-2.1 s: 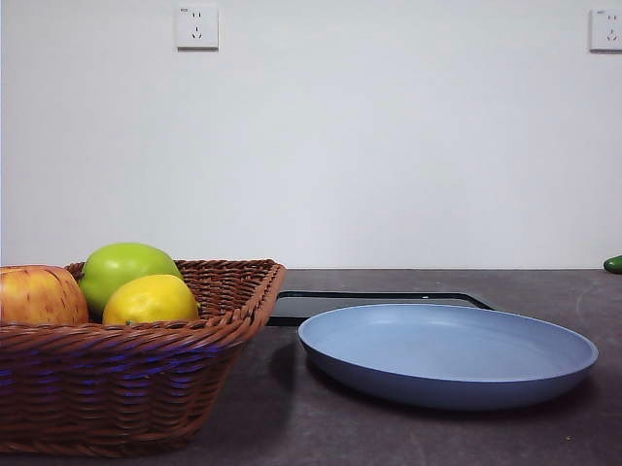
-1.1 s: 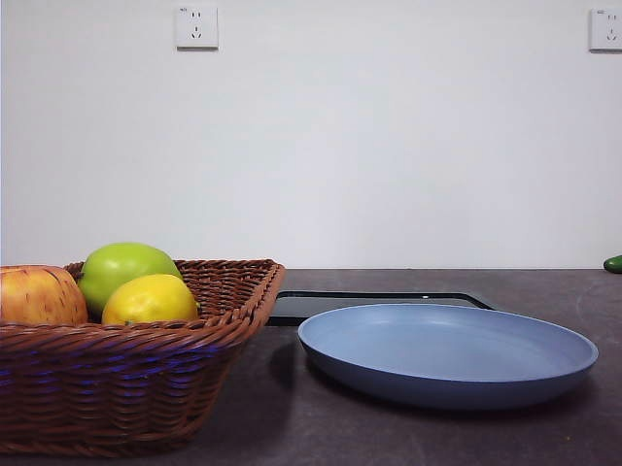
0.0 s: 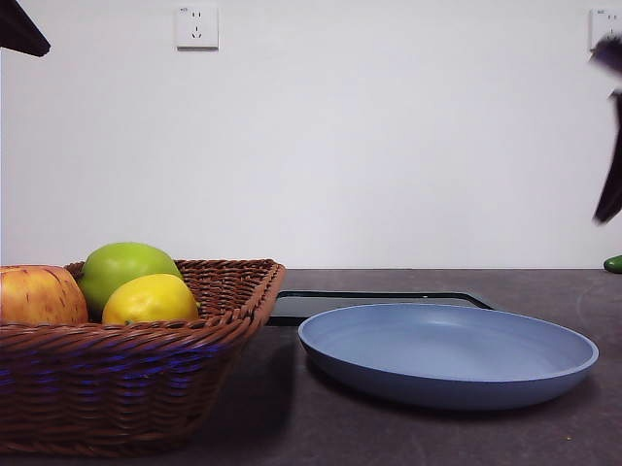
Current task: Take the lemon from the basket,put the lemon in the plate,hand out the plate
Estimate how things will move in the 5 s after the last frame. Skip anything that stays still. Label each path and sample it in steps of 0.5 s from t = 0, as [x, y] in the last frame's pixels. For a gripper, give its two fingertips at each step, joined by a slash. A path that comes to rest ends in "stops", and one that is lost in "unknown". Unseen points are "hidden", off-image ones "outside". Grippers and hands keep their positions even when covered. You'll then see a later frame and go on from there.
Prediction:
yellow lemon: [151, 309] [151, 309] [151, 309] [151, 309] [151, 309] [142, 308] [152, 285] [265, 231] [397, 190] [411, 215] [400, 239]
blue plate: [448, 355] [450, 355] [465, 324] [478, 277] [486, 232] [488, 224] [492, 225] [462, 232] [424, 240] [423, 249] [412, 266]
left gripper: [49, 47]/[43, 54] [51, 46]/[44, 54] [57, 36]/[32, 70] [100, 91]/[51, 128] [161, 186]/[94, 206] [188, 298]/[104, 300] [198, 285]/[122, 276] [309, 224]/[234, 221] [443, 178]/[362, 187] [440, 139]/[363, 147] [389, 0]/[324, 1]
right gripper: [598, 221]/[620, 243] [562, 326]/[584, 340] [576, 320]/[586, 329] [593, 272]/[602, 282] [604, 228]/[614, 239] [606, 221]/[616, 232] [605, 220]/[614, 231] [575, 228]/[584, 238] [542, 239]/[551, 246] [541, 242]/[548, 250] [517, 254]/[524, 263]

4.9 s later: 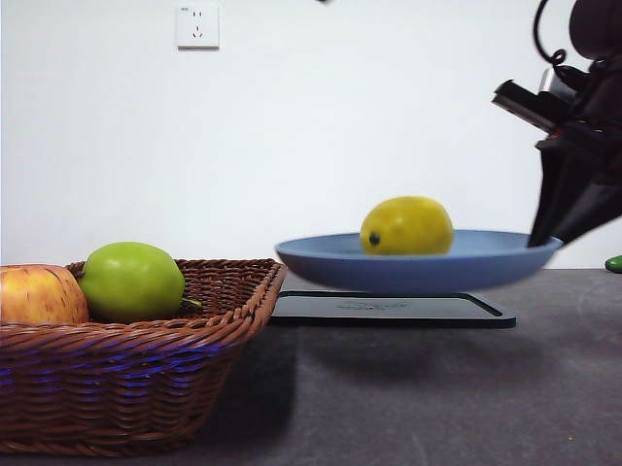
yellow lemon: [406, 233] [384, 255] [380, 274] stops
blue plate: [418, 262] [396, 275] [389, 292] stops
left gripper: [389, 0]/[324, 1] outside outside outside [164, 8]/[158, 13] outside outside outside outside outside outside
right gripper: [531, 249]/[537, 258] [482, 267]/[488, 275] [459, 283]/[483, 298] [491, 177]/[505, 185] [491, 67]/[498, 72] [544, 59]/[548, 67] [557, 64]/[561, 72] stops

